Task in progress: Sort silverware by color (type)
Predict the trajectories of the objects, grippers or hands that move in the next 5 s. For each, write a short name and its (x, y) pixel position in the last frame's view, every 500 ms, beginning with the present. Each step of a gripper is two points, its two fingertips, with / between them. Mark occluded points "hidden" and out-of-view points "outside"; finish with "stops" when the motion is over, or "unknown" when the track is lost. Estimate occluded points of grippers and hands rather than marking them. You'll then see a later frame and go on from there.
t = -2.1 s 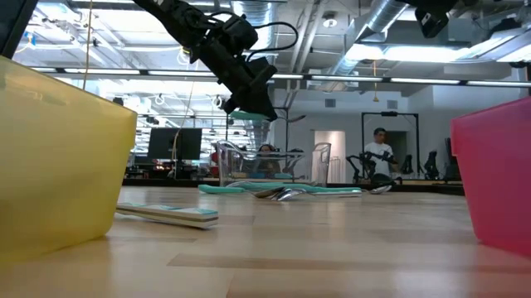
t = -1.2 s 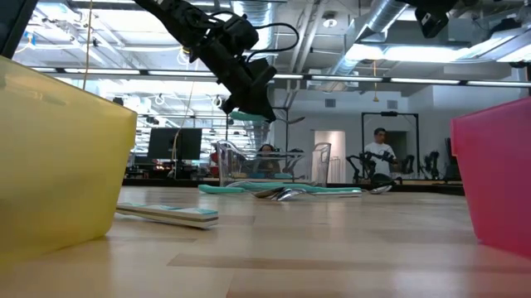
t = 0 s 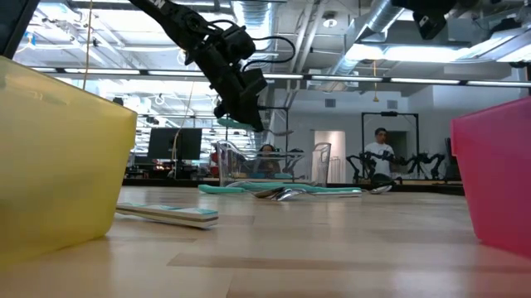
teal-handled fork: (254, 128) (254, 131) (261, 136) (263, 140) (263, 152) (264, 167) (264, 181) stops
robot's left gripper: (258, 129)/(259, 129) (258, 132)/(259, 131) (262, 136)/(264, 135) (263, 138)/(265, 138) (264, 148)/(265, 148) (265, 144)/(268, 143) (272, 128)/(277, 127) (299, 19)/(303, 13) outside outside (189, 18)/(188, 3)
robot's right gripper: outside outside/(390, 5) outside/(390, 5) outside/(390, 5) outside/(389, 7) outside/(389, 6) outside/(389, 6) outside/(392, 2) outside/(393, 1) outside/(372, 4) outside/(339, 16)

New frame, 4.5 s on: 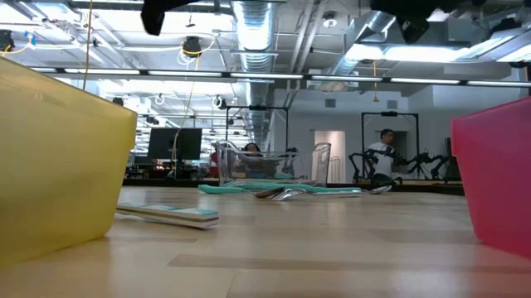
robot's left gripper: outside (189, 18)/(188, 3) (193, 19)/(194, 5) (200, 21)/(201, 7) (200, 23)/(201, 9) (200, 23)/(201, 9) (200, 23)/(201, 9) (200, 24)/(201, 10) (200, 25)/(201, 11) (198, 30)/(200, 16) (197, 32)/(199, 19)
robot's right gripper: outside/(372, 4) outside/(339, 16) (335, 10)/(331, 25) (333, 2)/(329, 18) (333, 1)/(329, 18) (333, 1)/(329, 18) (331, 6)/(328, 21) (330, 7)/(326, 23) (316, 33)/(315, 46) (309, 21)/(309, 35) (306, 67)/(309, 76)

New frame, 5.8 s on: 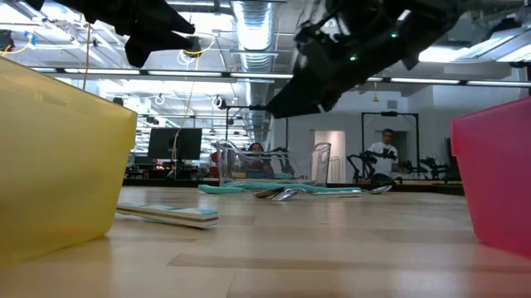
teal-handled spoon: (242, 190) (242, 190) (242, 190) (241, 190) (239, 190) (228, 171) (227, 140) (240, 98) (267, 88) (299, 71) (280, 111)
robot's right gripper: (268, 110)/(275, 115) (244, 162)/(256, 158) (241, 189)/(255, 184) (252, 201)/(261, 197) (254, 199)/(256, 198) (238, 174)/(240, 174) (239, 142)/(241, 142) (249, 101)/(251, 102) (278, 91)/(280, 92) (316, 73)/(317, 75) (289, 117)/(290, 116)

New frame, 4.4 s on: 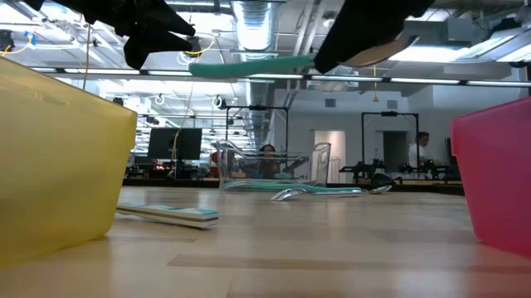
teal-handled spoon: (304, 62) (282, 108) (274, 124) (289, 129) (280, 148) (278, 161) (275, 171) (270, 179) stops
robot's right gripper: (315, 69)/(316, 71) (292, 110)/(294, 109) (281, 125)/(283, 125) (292, 128)/(293, 129) (283, 144)/(284, 144) (276, 158)/(278, 159) (282, 166)/(284, 166) (280, 169)/(285, 170) (292, 108)/(295, 110) (357, 29)/(357, 34) outside/(409, 3)

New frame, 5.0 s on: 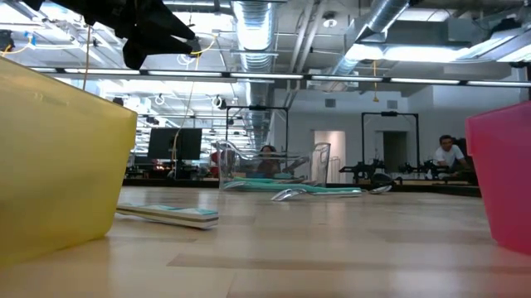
robot's left gripper: (191, 50)/(194, 39) (191, 50)/(194, 39) (189, 55)/(193, 45) (193, 29)/(195, 17) (177, 40)/(177, 28) (159, 38)/(156, 24) (147, 89)/(146, 78) (143, 108)/(144, 99) (138, 126)/(140, 119) stops
robot's right gripper: outside/(409, 3) (397, 55)/(394, 63) (359, 64)/(354, 74) (328, 64)/(320, 74) (331, 72)/(321, 84) (331, 56)/(321, 70) (308, 66)/(305, 77) (243, 101)/(247, 108) (188, 106)/(197, 112) (167, 142)/(179, 146) (164, 143)/(187, 148)

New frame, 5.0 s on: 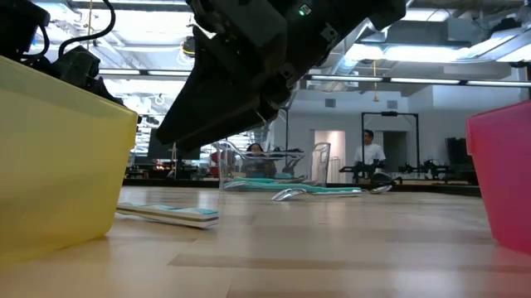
knife with white and teal handle: (149, 213) (149, 213) (149, 213) (149, 213) (149, 213) (149, 213) (149, 213) (150, 212) (151, 211) (160, 205) (158, 200)
robot's left gripper: (137, 129)/(140, 123) (137, 129)/(140, 123) (127, 108)/(121, 95) (113, 112)/(98, 98) (127, 122)/(102, 114) (127, 149)/(100, 147) (123, 150)/(86, 147) (127, 156)/(82, 156) (121, 189)/(72, 192) (125, 199)/(97, 205) (127, 200)/(109, 205)
robot's right gripper: (164, 143)/(187, 148) (158, 184)/(183, 183) (204, 185)/(219, 180) (202, 184)/(218, 179) (199, 181)/(215, 177) (200, 181)/(216, 177) stops

